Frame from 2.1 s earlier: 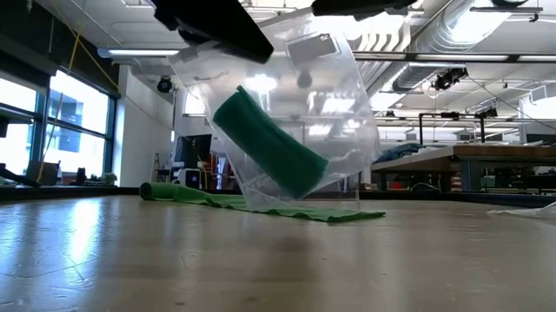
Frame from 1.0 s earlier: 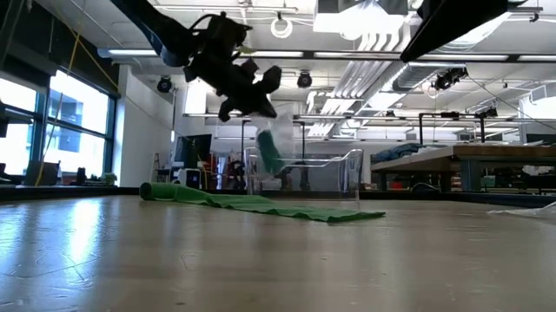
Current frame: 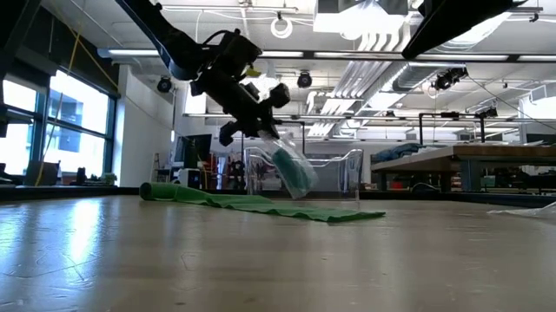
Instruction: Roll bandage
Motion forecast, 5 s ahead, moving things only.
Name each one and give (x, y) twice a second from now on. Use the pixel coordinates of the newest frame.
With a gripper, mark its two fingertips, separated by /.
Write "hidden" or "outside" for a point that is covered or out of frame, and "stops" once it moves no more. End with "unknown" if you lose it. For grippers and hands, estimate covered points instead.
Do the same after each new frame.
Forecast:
clear bag with dark green roll: (290, 165) (280, 168) (270, 171) stops
robot's left gripper: (276, 138)/(277, 137) (244, 135)/(254, 133) (207, 111)/(217, 109) (119, 159)/(130, 163) (121, 183)/(132, 186) (143, 181)/(154, 184) (138, 190)/(139, 190) (147, 182)/(147, 182) (123, 189)/(132, 192) (127, 179)/(139, 180) (130, 186)/(141, 186)
robot's right gripper: (410, 52)/(403, 56) (411, 51)/(404, 56) (407, 50)/(401, 54) (390, 62)/(384, 63) (372, 53)/(365, 56) (366, 51)/(360, 55) (367, 51)/(361, 55) (367, 51)/(361, 55) (366, 49)/(360, 54) (363, 45)/(357, 50) (363, 45)/(357, 50)

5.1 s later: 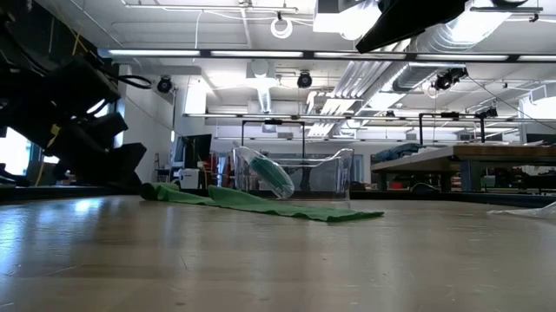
green bandage strip: (250, 202) (252, 202) (252, 202) (252, 202) (252, 202) (253, 202) (245, 198) (234, 169) (249, 125) (276, 123) (268, 133)
robot's left gripper: (131, 185)/(142, 185) (149, 181)/(160, 185) (148, 175)/(155, 182) (135, 181)/(144, 187) (140, 182)/(150, 185) (151, 187)/(158, 189) (172, 173)/(172, 173) (188, 91)/(188, 91) outside outside outside
robot's right gripper: (363, 45)/(357, 50) (362, 44)/(356, 48) (363, 44)/(357, 49) (363, 44)/(357, 48) (363, 44)/(357, 48) (363, 44)/(357, 48) (368, 50)/(362, 55) (373, 49)/(366, 54) outside (372, 131)/(358, 131) (350, 230)/(343, 227)

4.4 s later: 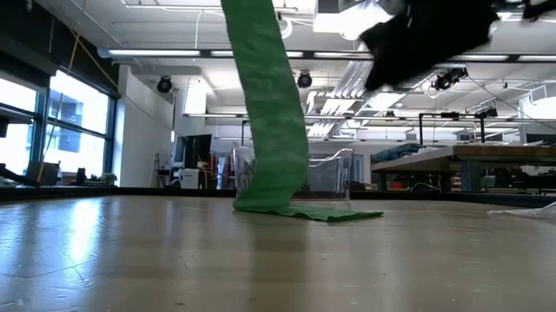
green bandage strip: (278, 121) (269, 131) (279, 128) (337, 85) (308, 91) (354, 78) (370, 59) (368, 64) (386, 95) (433, 115) (402, 144)
robot's left gripper: outside outside (205, 15)/(205, 16) (192, 125)/(192, 126) (233, 159)/(233, 159) (289, 141)/(289, 141) outside outside outside outside outside
robot's right gripper: (381, 79)/(366, 83) (350, 228)/(341, 224) (470, 204)/(469, 204) outside outside outside outside (365, 102)/(365, 102) (366, 146)/(366, 146) (401, 115)/(392, 127) (443, 58)/(428, 73)

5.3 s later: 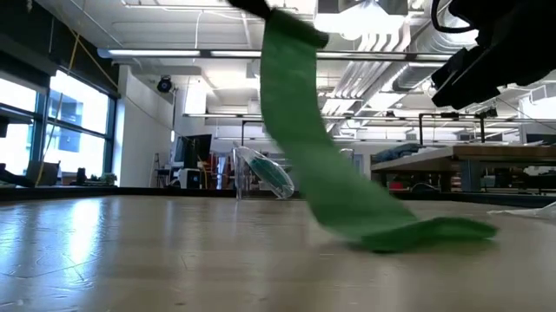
green bandage strip: (334, 165) (342, 159) (350, 154) (351, 143) (323, 115) (296, 87) (272, 65) (262, 68) (263, 71) (302, 80) (315, 81)
robot's left gripper: (273, 24)/(273, 24) (254, 104)/(254, 104) (242, 121)/(242, 121) (218, 122)/(218, 122) (207, 135)/(207, 135) (205, 148)/(205, 148) (215, 105)/(215, 105) (181, 95)/(181, 95) (195, 136)/(195, 136) (246, 138)/(246, 138) (250, 149)/(250, 149)
robot's right gripper: (449, 92)/(433, 102) (393, 172)/(372, 174) (361, 240)/(351, 237) (494, 97)/(493, 97) outside outside outside outside outside outside outside

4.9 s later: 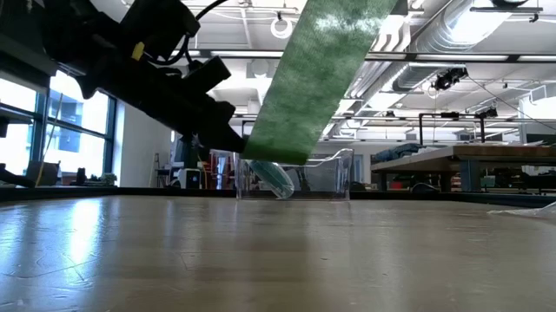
green bandage strip: (311, 80) (330, 87) (388, 58) (408, 33) (372, 11) (357, 35) (348, 69) (339, 104) (340, 125) (343, 143) (280, 163)
robot's left gripper: (246, 149)/(246, 149) (271, 160)/(271, 160) (334, 91)/(334, 91) (361, 2)/(361, 2) outside outside outside outside outside (260, 16)/(260, 16) (209, 98)/(209, 98)
robot's right gripper: outside outside outside outside outside (337, 113)/(337, 113) (385, 151)/(385, 151) (396, 162)/(387, 171) outside/(440, 6) (482, 18)/(445, 48) (342, 186)/(324, 187)

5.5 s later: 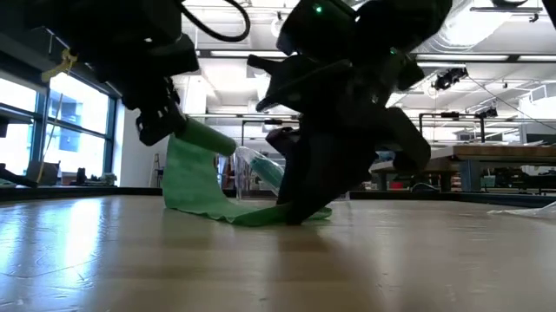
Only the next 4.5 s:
green bandage strip: (217, 184) (282, 126) (302, 73) (314, 65) (341, 107) (368, 91) (359, 38) (286, 68) (306, 84) (328, 59)
robot's left gripper: (186, 125)/(186, 125) (169, 146)/(169, 146) (229, 129)/(229, 129) (229, 79)/(229, 79) outside outside (208, 61)/(208, 61) (212, 119)/(212, 119) (234, 158)/(234, 158) (258, 116)/(258, 116)
robot's right gripper: (290, 231)/(280, 226) (419, 105)/(418, 105) outside outside (476, 150)/(476, 150) outside outside outside outside outside

